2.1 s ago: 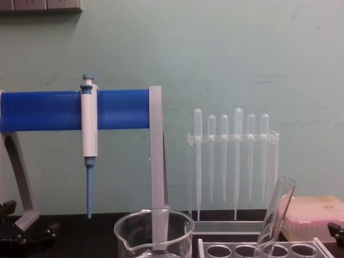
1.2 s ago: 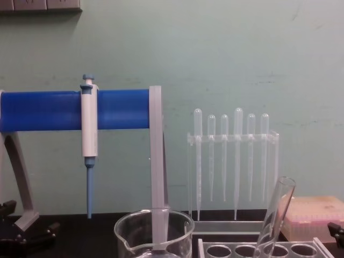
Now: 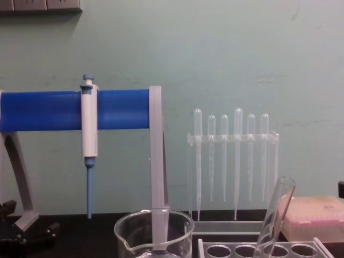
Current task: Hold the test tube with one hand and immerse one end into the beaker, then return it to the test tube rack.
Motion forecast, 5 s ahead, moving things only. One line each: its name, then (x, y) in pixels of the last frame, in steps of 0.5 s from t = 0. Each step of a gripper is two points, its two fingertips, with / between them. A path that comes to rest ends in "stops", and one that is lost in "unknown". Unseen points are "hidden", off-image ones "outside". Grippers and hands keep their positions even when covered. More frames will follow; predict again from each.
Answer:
glass test tube: (267, 244) (267, 244) (267, 244) (267, 244) (267, 244) (267, 244) (267, 243) (268, 237) (265, 216) (261, 182) (257, 153)
robot's right gripper: (343, 192)/outside (339, 231)/(342, 205) (304, 253)/(308, 219) (272, 236)/(283, 207) (256, 227)/(269, 201) (257, 224)/(267, 203) (262, 217)/(266, 209) (264, 216)/(267, 210) (259, 185)/(261, 178) (252, 147)/(254, 142) (248, 115)/(250, 112)

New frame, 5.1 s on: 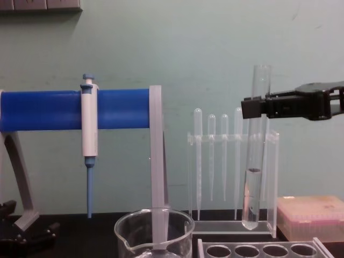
glass test tube: (256, 148) (255, 147) (255, 146) (255, 146) (255, 146) (255, 146) (255, 146) (251, 126) (203, 100) (180, 124) (167, 161)
robot's right gripper: (247, 111)/(249, 108) (246, 110)/(248, 107) (246, 110)/(248, 107) (246, 110)/(248, 107) (246, 110)/(248, 107) (246, 110)/(248, 107) (246, 110)/(248, 107) (246, 90)/(247, 88) (193, 57)/(196, 56) (164, 80)/(168, 79) (157, 122)/(161, 119)

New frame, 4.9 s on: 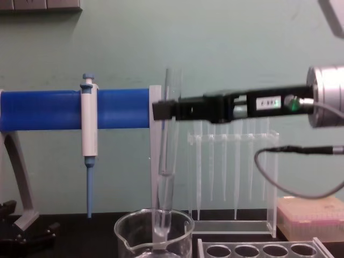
glass test tube: (168, 153) (166, 190) (165, 215) (164, 221) (163, 229) (161, 233) stops
robot's right gripper: (158, 115)/(162, 112) (153, 155)/(158, 150) (153, 185)/(158, 179) (151, 190)/(155, 183) (150, 201)/(155, 194) (149, 206)/(153, 198) stops

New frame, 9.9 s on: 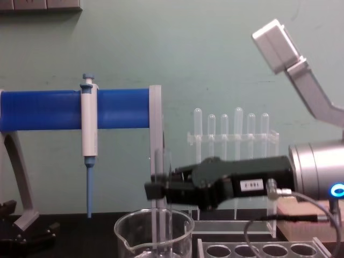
glass test tube: (163, 223) (161, 151) (205, 99) (258, 110) (276, 148) (281, 176) (275, 188) (270, 200) (266, 218) (264, 232) (264, 237)
robot's right gripper: (151, 192)/(155, 185) (151, 113)/(156, 109) (198, 45)/(202, 43) (265, 77)/(267, 73) (276, 117)/(278, 111) (273, 145)/(275, 138) (266, 156)/(268, 149) (261, 170)/(264, 163) (257, 195)/(260, 187) (254, 209)/(257, 201) (251, 212)/(257, 196)

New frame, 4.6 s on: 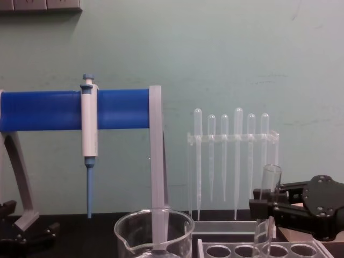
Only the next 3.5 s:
glass test tube: (263, 234) (264, 238) (265, 242) (266, 245) stops
robot's right gripper: (254, 209)/(257, 200) (250, 213)/(257, 194) (268, 140)/(290, 123) (316, 143)/outside (335, 182)/outside (334, 188)/outside stops

